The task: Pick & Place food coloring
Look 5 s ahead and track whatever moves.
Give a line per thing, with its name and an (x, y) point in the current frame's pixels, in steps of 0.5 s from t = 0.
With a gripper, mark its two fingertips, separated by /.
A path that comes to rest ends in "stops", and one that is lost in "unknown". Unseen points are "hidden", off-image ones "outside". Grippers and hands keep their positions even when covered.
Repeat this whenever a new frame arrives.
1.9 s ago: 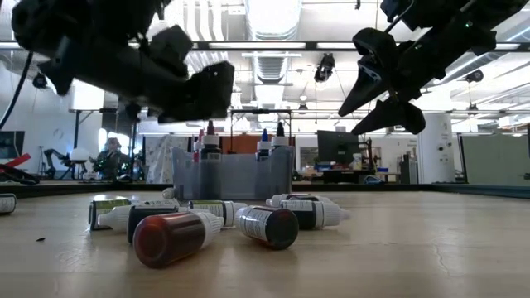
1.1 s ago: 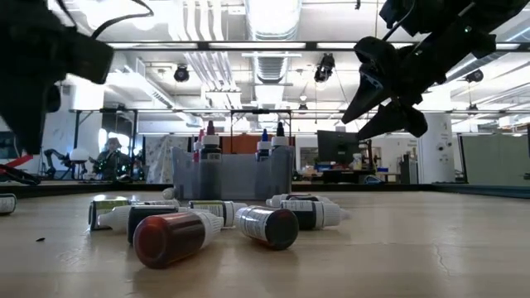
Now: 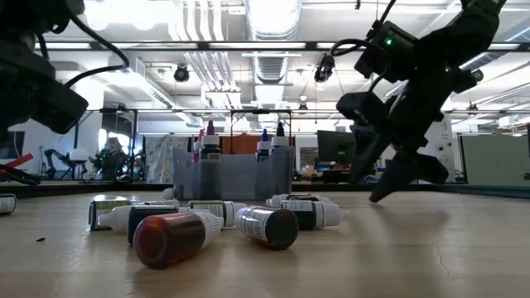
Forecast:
gray plastic caddy: (234, 174) (234, 174) (234, 174) (234, 174) (234, 174) (235, 174) (244, 174) (255, 175) stops
small dark food coloring bottle: (2, 204) (6, 203) (39, 181) (176, 90) hidden hidden hidden hidden hidden hidden hidden
small dark food coloring bottle: (171, 194) (171, 194) (171, 194) (171, 194) (171, 194) (171, 194) (171, 194) (167, 194) (152, 195) (134, 195) (137, 193)
robot's left gripper: outside outside (9, 209)/(10, 208) (205, 84)/(206, 82) (227, 111)/(236, 106) (157, 136)/(163, 134) (177, 166)/(185, 164) (158, 180)/(169, 179) (161, 198)/(173, 197) (125, 196)/(134, 196) (125, 197)/(130, 198)
robot's right gripper: (350, 186)/(370, 201) (349, 184)/(370, 200) (332, 157)/(350, 176) (325, 112)/(339, 131) (328, 117)/(342, 136) (341, 136)/(355, 150) (349, 144)/(364, 157) (349, 146)/(366, 159) (351, 148)/(367, 160) (353, 150)/(370, 162) (355, 153)/(372, 163)

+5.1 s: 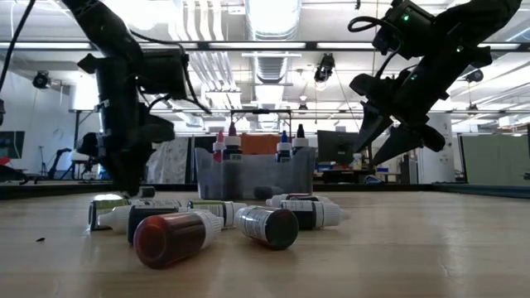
small dark food coloring bottle: (138, 193) (191, 124) (253, 133) (265, 192) stops
small dark food coloring bottle: (290, 201) (290, 201) (290, 201) (290, 201) (290, 201) (290, 201) (291, 201) (288, 180) (262, 97) hidden hidden
robot's left gripper: (130, 195)/(132, 195) (213, 86)/(213, 86) (245, 104)/(253, 98) (194, 91)/(196, 80) (153, 89)/(155, 72) (134, 67)/(134, 43) (126, 40)/(120, 13) (124, 45)/(117, 20) (123, 47)/(117, 23) (122, 49)/(116, 24) (121, 64)/(115, 40)
robot's right gripper: (356, 153)/(372, 164) (357, 154)/(373, 165) (358, 155)/(375, 167) (375, 153)/(379, 166) (343, 121)/(344, 138) (287, 159)/(304, 167) (272, 211)/(291, 207) (284, 210)/(287, 210) (251, 90)/(256, 93) (245, 65)/(266, 80) (307, 139)/(307, 144)

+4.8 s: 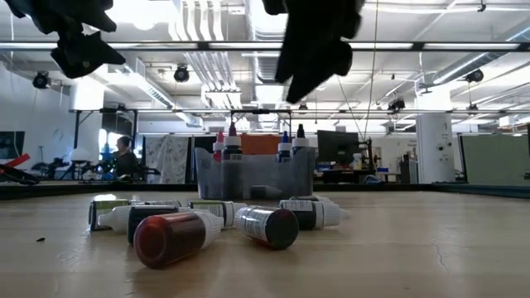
small dark food coloring bottle: (311, 205) (311, 205) (282, 181) (245, 151) (254, 144) hidden hidden hidden hidden hidden hidden
black bottle with white cap: (312, 214) (312, 214) (312, 214) (312, 214) (312, 214) (312, 214) (312, 214) (312, 214) (280, 156) hidden hidden
robot's left gripper: (122, 56)/(117, 32) (117, 71)/(112, 47) (119, 72)/(114, 48) (118, 72)/(114, 48) (117, 71)/(112, 47) (111, 71)/(105, 45) (98, 107)/(93, 82) (100, 101)/(94, 75) (101, 103)/(94, 78) (108, 99)/(102, 76) (109, 109)/(104, 88)
robot's right gripper: (278, 85)/(288, 103) (334, 191)/(313, 181) (332, 219)/(317, 214) (280, 181)/(280, 181) (268, 98)/(268, 98) (259, 86)/(275, 95) (312, 150)/(309, 152) (330, 239)/(321, 224) (289, 187)/(290, 186) (271, 111)/(278, 113) (286, 92)/(297, 103)

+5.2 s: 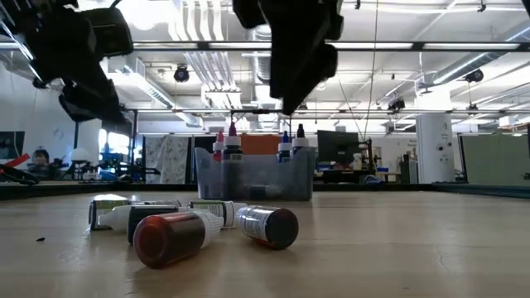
yellow-label food coloring bottle: (219, 213) (219, 213) (216, 212) (208, 212) (233, 216) (260, 219) (266, 220) (272, 220) stops
dark red bottle with white label: (267, 226) (267, 226) (267, 226) (268, 225) (270, 226) (274, 226) (280, 226) (279, 225) (249, 228) stops
robot's left gripper: (119, 118)/(110, 97) (116, 155)/(108, 139) (118, 149)/(111, 132) (111, 156)/(103, 141) stops
robot's right gripper: (276, 97)/(286, 113) (253, 172)/(255, 174) (239, 224)/(241, 218) (230, 222)/(232, 222) (250, 211)/(250, 211) (290, 168)/(282, 171) (299, 185)/(288, 187) (294, 215)/(291, 212) (296, 217)/(292, 213) (296, 219)/(287, 215) (291, 219)/(283, 214)

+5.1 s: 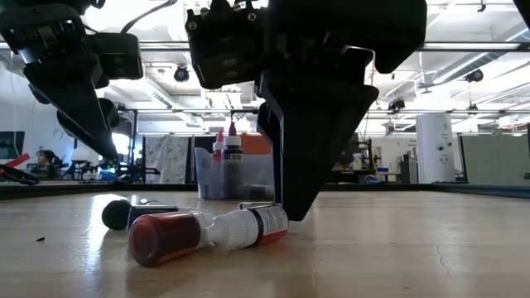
yellow-label food coloring bottle: (272, 219) (272, 219) (272, 219) (272, 219) (268, 218) (258, 214) (249, 211) (245, 210) stops
robot's left gripper: (111, 155)/(103, 141) (111, 155)/(103, 141) (111, 155)/(103, 141) (111, 155)/(103, 141) (111, 155)/(103, 141) (111, 155)/(102, 141) (110, 155)/(102, 140) (97, 164)/(89, 152) (92, 159)/(92, 144) (103, 145)/(104, 128) (99, 144)/(100, 126)
robot's right gripper: (290, 219)/(283, 215) (290, 219)/(283, 215) (289, 219)/(282, 215) (288, 229)/(281, 223) (290, 238)/(285, 230) (292, 237)/(290, 235) (286, 226)/(287, 226) (269, 174)/(261, 171) (256, 199)/(235, 189) (264, 195)/(237, 186) (254, 206)/(225, 198)

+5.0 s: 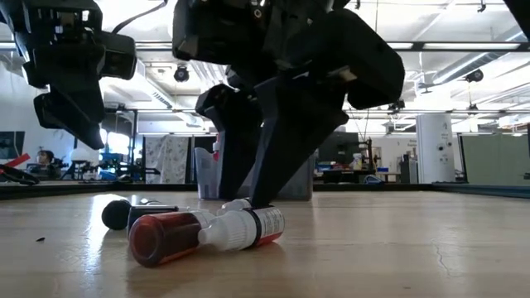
yellow-label food coloring bottle: (244, 210) (244, 210) (244, 210) (242, 211) (239, 211) (237, 168) (237, 95) hidden hidden hidden hidden
robot's left gripper: (99, 144)/(100, 126) (100, 144)/(100, 125) (100, 144)/(100, 125) (100, 143)/(100, 125) (100, 144)/(100, 125) (99, 144)/(101, 125) (100, 144)/(100, 126) (101, 143)/(100, 126) (110, 126)/(81, 103) (136, 176)/(83, 179) (136, 225)/(90, 232)
robot's right gripper: (254, 206)/(225, 198) (246, 213)/(222, 204) (245, 214)/(221, 205) (241, 228)/(219, 217) (242, 226)/(228, 220) (227, 215)/(227, 214) (224, 98)/(229, 99) (255, 122)/(270, 125) (288, 96)/(293, 107) (353, 100)/(344, 111) (356, 94)/(347, 105)

